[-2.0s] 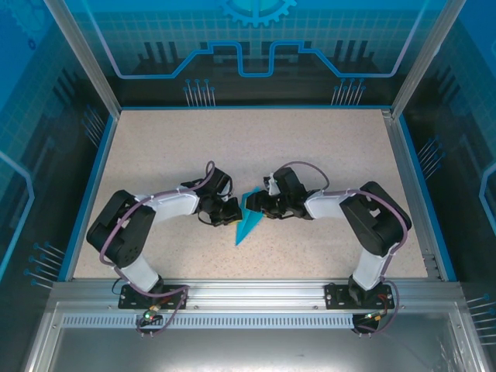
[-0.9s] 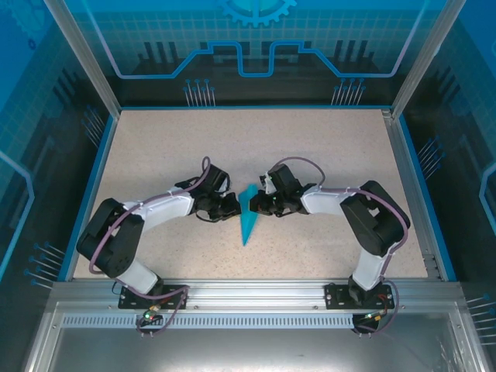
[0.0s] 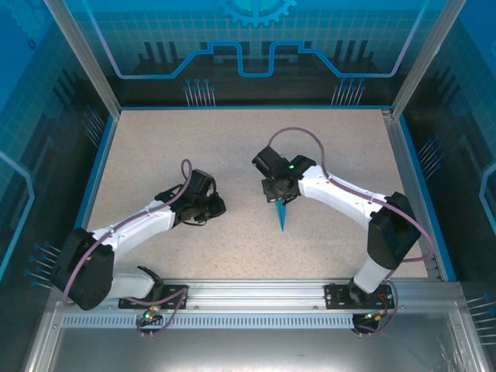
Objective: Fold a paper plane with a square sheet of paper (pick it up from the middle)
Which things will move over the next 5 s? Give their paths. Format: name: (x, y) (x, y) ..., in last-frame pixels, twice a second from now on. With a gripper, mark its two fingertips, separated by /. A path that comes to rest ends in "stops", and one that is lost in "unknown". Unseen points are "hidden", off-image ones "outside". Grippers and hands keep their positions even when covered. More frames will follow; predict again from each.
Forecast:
blue folded paper: (279, 201) (274, 207) (266, 210) (262, 211) (262, 211) (262, 211) (262, 210) (262, 209) (259, 209) (253, 209) (253, 209)
robot's left gripper: (219, 210)/(222, 208) (212, 210)/(215, 209) (211, 212)/(215, 210) (210, 212)/(215, 209) (212, 216)/(217, 213) (213, 215)/(218, 212) (213, 215)/(218, 213) (210, 213)/(215, 211) (192, 214)/(198, 210) (194, 216)/(201, 212) (211, 215)/(218, 211)
robot's right gripper: (277, 192)/(279, 192) (274, 201)/(278, 199) (241, 221)/(260, 215) (253, 189)/(270, 189) (260, 212)/(283, 207) (260, 224)/(277, 214) (264, 222)/(272, 216) (277, 202)/(279, 200) (258, 221)/(268, 216) (236, 209)/(257, 203) (256, 199)/(262, 199)

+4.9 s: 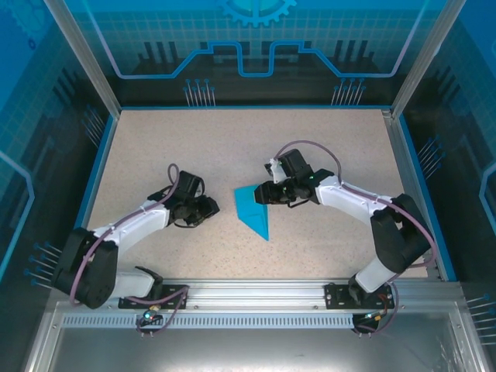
robot's left gripper: (209, 216)/(216, 211) (221, 212)/(227, 207) (224, 211)/(231, 206) (228, 209)/(236, 203) (235, 206)/(242, 200) (241, 205)/(248, 199) (246, 201)/(250, 198) (249, 200)/(252, 197) (244, 202)/(245, 201) stops
robot's right gripper: (256, 199)/(264, 199) (254, 211)/(255, 211) (256, 216)/(257, 216) (261, 219)/(262, 219) (261, 219)/(263, 220) (261, 220)/(263, 220) (261, 219)/(263, 220) (261, 219)/(263, 220) (261, 215)/(267, 216) (261, 232)/(269, 225) (256, 230)/(261, 222)

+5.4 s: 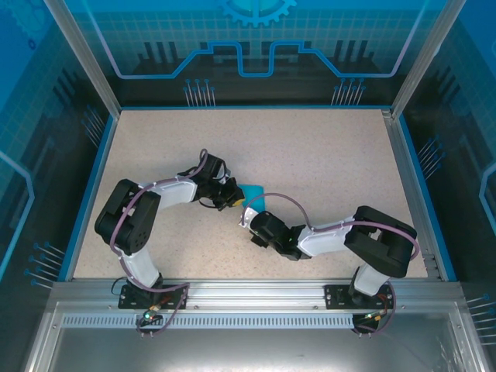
robot's left gripper: (244, 200)/(244, 200) (243, 202)/(243, 201) (243, 201)/(243, 201) (243, 202)/(243, 201) (236, 204)/(243, 199) (232, 200)/(246, 190) (231, 207)/(244, 196) (224, 204)/(240, 191) (232, 209)/(243, 200) (238, 205)/(241, 203) (239, 204)/(239, 204)
robot's right gripper: (255, 224)/(258, 220) (258, 221)/(260, 220) (259, 220)/(262, 217) (260, 219)/(263, 217) (262, 215)/(262, 215) (262, 217)/(262, 217) (259, 222)/(259, 222) stops

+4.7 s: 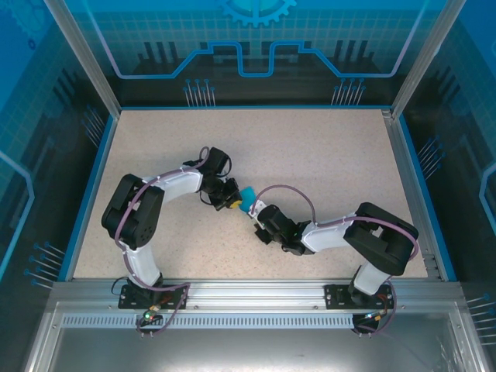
robot's left gripper: (239, 204)/(239, 204) (239, 204)/(239, 204) (239, 205)/(239, 205) (239, 204)/(239, 203) (224, 197)/(234, 190) (221, 198)/(231, 191) (225, 201)/(233, 195) (229, 206)/(236, 201) (243, 208)/(249, 203) (247, 208)/(254, 204) (249, 205)/(257, 201)

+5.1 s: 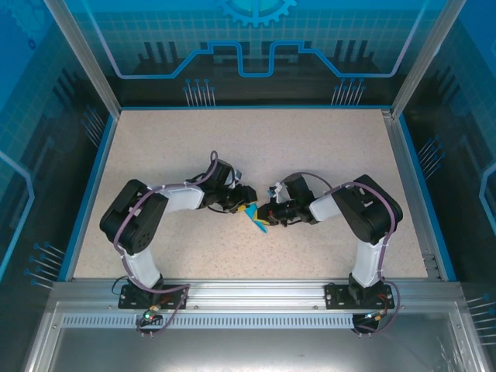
robot's right gripper: (255, 219)/(255, 219) (256, 218)/(257, 219) (262, 224)/(263, 225) (261, 226)/(263, 227) (260, 232)/(262, 232) (262, 234)/(262, 234) (260, 237)/(261, 237) (258, 236)/(262, 235) (259, 231)/(266, 231) (260, 231)/(260, 231) (260, 234)/(261, 234)

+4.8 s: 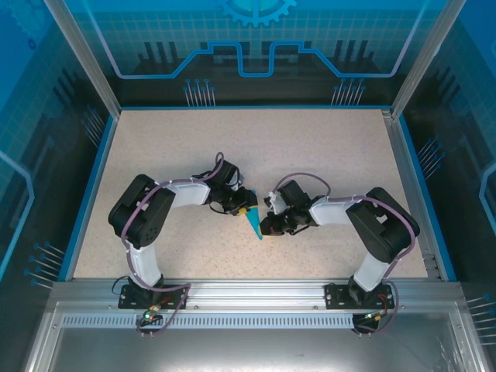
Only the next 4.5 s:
robot's left gripper: (248, 210)/(256, 206) (248, 210)/(255, 206) (248, 210)/(255, 206) (248, 210)/(255, 206) (248, 210)/(255, 206) (248, 210)/(255, 206) (248, 210)/(255, 206) (248, 210)/(255, 206) (248, 210)/(255, 206) (249, 199)/(257, 194)
robot's right gripper: (260, 233)/(260, 233) (259, 234)/(262, 234) (256, 224)/(259, 225) (252, 224)/(253, 224) (255, 232)/(256, 232) (262, 244)/(263, 244) (253, 223)/(254, 223) (253, 222)/(254, 223) (255, 226)/(255, 226) (255, 226)/(255, 226)

